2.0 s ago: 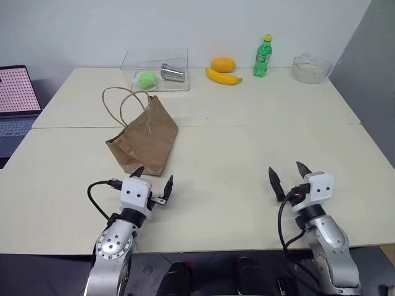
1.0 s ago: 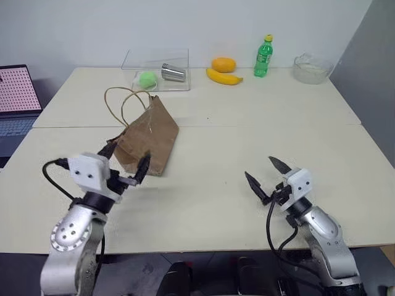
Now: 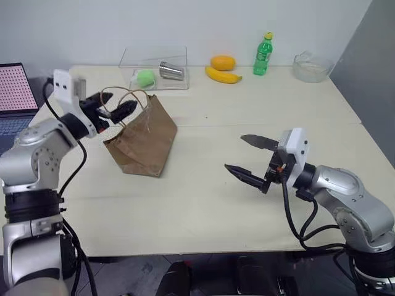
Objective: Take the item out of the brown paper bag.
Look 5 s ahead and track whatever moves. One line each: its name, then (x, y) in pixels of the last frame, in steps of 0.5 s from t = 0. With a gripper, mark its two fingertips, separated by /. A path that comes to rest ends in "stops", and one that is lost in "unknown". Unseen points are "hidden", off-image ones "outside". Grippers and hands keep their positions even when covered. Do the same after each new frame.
brown paper bag: (145, 136) (145, 136) (145, 130) (145, 115) (199, 119) (201, 123) (208, 127) (221, 132) (220, 137) (215, 136) (214, 136)
left gripper: (113, 94)/(137, 102) (119, 83)/(132, 89) (133, 77)/(136, 81) (147, 60)/(150, 64) (197, 59)/(200, 63) (212, 70)/(214, 75) (220, 72)/(221, 76) (230, 74)/(230, 79) (231, 79)/(231, 84) (229, 81)/(229, 85) (226, 82)/(226, 96)
right gripper: (224, 165)/(240, 137) (224, 163)/(238, 132) (227, 161)/(241, 132) (231, 157)/(247, 129) (237, 166)/(256, 141) (244, 173)/(266, 150) (244, 172)/(266, 150) (242, 172)/(264, 150) (242, 170)/(265, 148) (243, 166)/(267, 144) (242, 166)/(266, 143)

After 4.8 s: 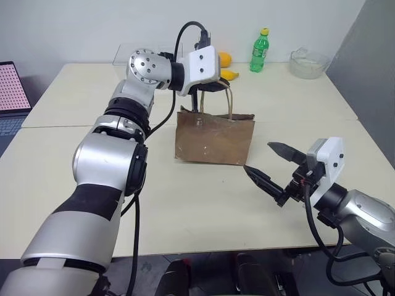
brown paper bag: (214, 136) (214, 136) (214, 136) (214, 136) (214, 136) (214, 136) (211, 146) (210, 165) (213, 179) (216, 183) (218, 184)
left gripper: (229, 81)/(229, 86) (222, 83)/(220, 112) (192, 77)/(195, 102) (188, 119)/(190, 132) (185, 153)/(186, 156) (188, 157)/(189, 160) (168, 187)/(169, 191) (151, 199)/(151, 202) (160, 186)/(160, 195) (185, 185)/(181, 204) (210, 197)/(199, 225)
right gripper: (243, 165)/(267, 143) (239, 166)/(263, 144) (237, 170)/(259, 146) (239, 143)/(262, 120) (242, 113)/(260, 94) (237, 101)/(238, 99) (230, 139)/(231, 136) (228, 170)/(228, 167) (232, 188)/(233, 185) (237, 197)/(238, 194) (241, 204)/(242, 201)

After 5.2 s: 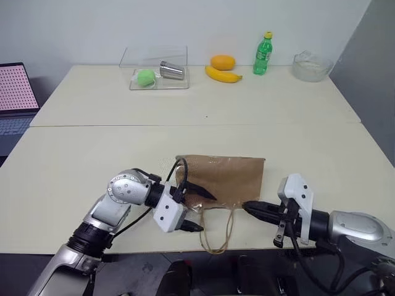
brown paper bag: (218, 184) (220, 186) (221, 181) (222, 175) (222, 171) (222, 166) (221, 164) (221, 163) (221, 163) (220, 160) (222, 164)
left gripper: (217, 200)/(204, 229) (221, 214)/(215, 226) (225, 207)/(223, 210) (228, 179)/(227, 183) (229, 152)/(229, 156) (231, 125)/(231, 129) (225, 121)/(225, 125) (225, 126)/(225, 129) (227, 133)/(227, 136) (220, 118)/(220, 121) (223, 116)/(223, 119)
right gripper: (242, 206)/(243, 203) (247, 205)/(248, 201) (254, 236)/(259, 215) (241, 242)/(244, 223) (225, 242)/(229, 224) (210, 242)/(214, 224) (217, 229)/(221, 211) (225, 224)/(233, 196) (237, 216)/(248, 178) (207, 176)/(218, 149) (205, 176)/(209, 153)

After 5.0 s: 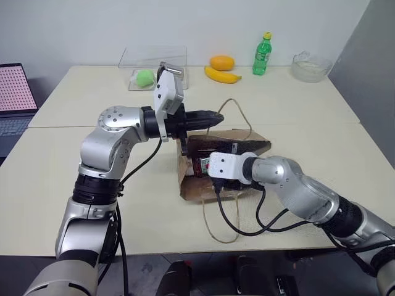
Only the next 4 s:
brown paper bag: (222, 164) (220, 165) (218, 160) (219, 163) (212, 158) (209, 152) (210, 152) (209, 149) (210, 148)
red ketchup bottle: (213, 164) (214, 165) (215, 165) (214, 165) (246, 52) (303, 142) (299, 155) stops
left gripper: (223, 116)/(223, 119) (224, 116)/(224, 119) (219, 114)/(219, 118) (217, 109)/(217, 112) (216, 109)/(216, 112) (215, 105)/(215, 109) (215, 105)/(215, 109) (210, 99)/(211, 102) (204, 97)/(211, 109)
right gripper: (205, 176)/(209, 153) (206, 176)/(209, 153) (213, 177)/(215, 154) (213, 179)/(217, 147) (231, 80)/(254, 44) (291, 150)/(301, 131) (289, 166)/(298, 140) (254, 162)/(276, 136) (238, 154)/(265, 131)

